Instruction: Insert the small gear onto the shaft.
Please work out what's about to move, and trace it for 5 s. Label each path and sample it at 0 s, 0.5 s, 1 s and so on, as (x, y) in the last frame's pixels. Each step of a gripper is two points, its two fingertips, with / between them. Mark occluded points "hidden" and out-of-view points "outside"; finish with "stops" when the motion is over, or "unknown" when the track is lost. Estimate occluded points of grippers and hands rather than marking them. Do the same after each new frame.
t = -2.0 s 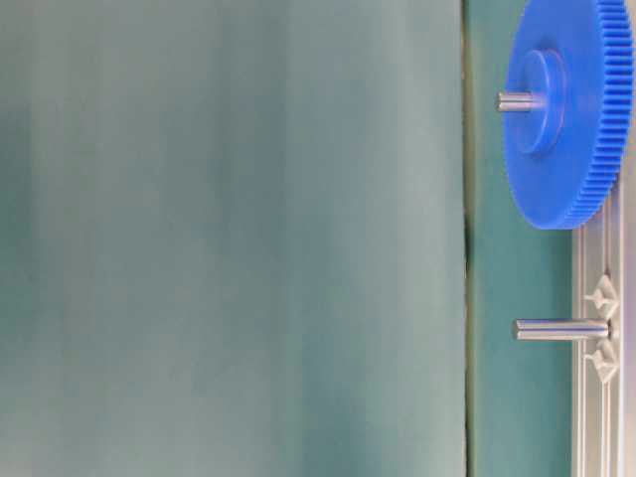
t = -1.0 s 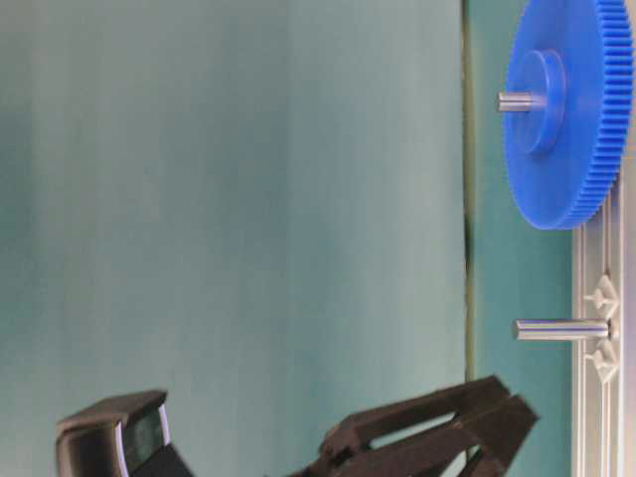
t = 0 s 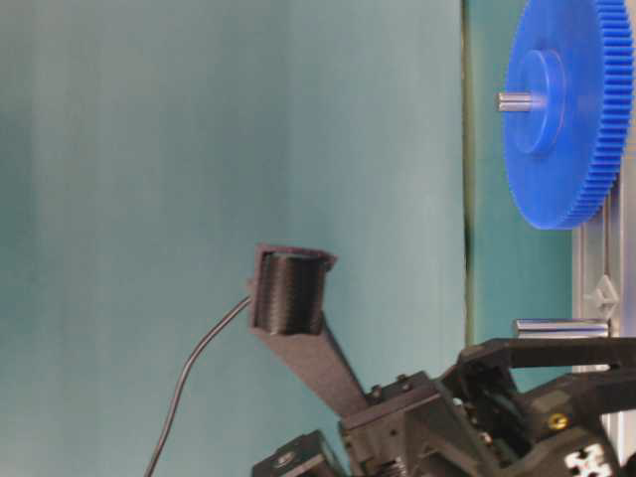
small blue gear: hidden hidden hidden hidden hidden hidden (491, 348) (494, 342) (518, 320) (517, 320) (516, 332)
black robot gripper: outside outside outside outside outside outside (482, 351)/(458, 335) (487, 343)/(463, 330) (513, 313)/(488, 306) (512, 312)/(487, 305) (512, 327)/(486, 320)

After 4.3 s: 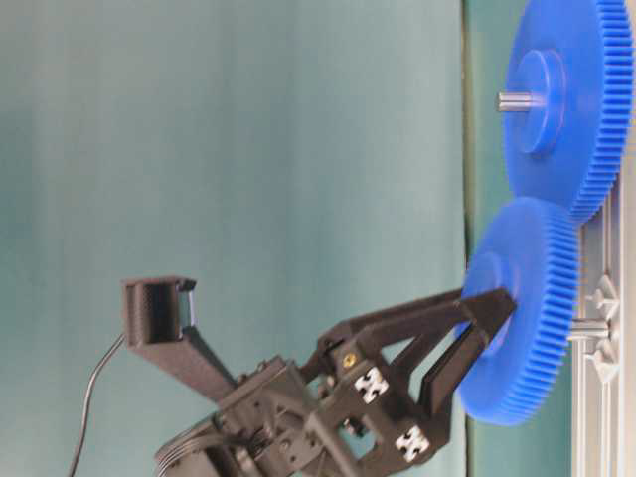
small blue gear: (519, 311) (515, 333) (517, 330) (517, 330) (517, 331) (517, 333) (543, 332) (566, 332) (568, 332) (581, 331) (585, 331)
black robot gripper: (513, 300)/(489, 293) (512, 329)/(485, 322) (513, 323)/(487, 316) (512, 323)/(487, 317) (512, 324)/(487, 318) (512, 337)/(487, 328) (499, 355)/(468, 344) (498, 375)/(462, 363) (564, 401)/(531, 395) (512, 353)/(495, 347) (373, 396)/(363, 385)

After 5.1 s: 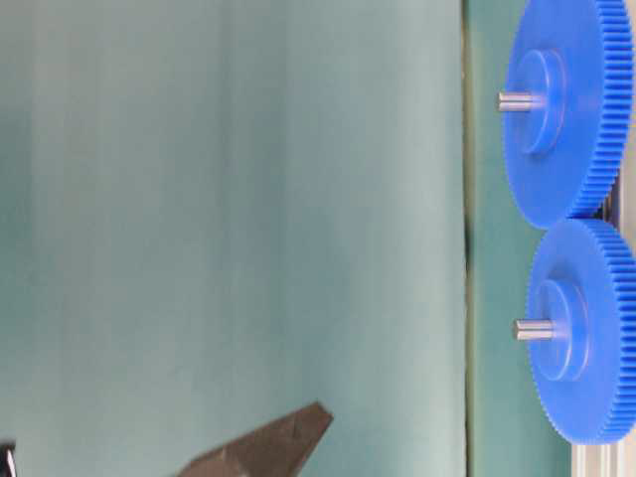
black robot gripper: (330, 418)/(320, 405) (351, 475)/(343, 468) outside outside outside outside outside outside outside outside outside

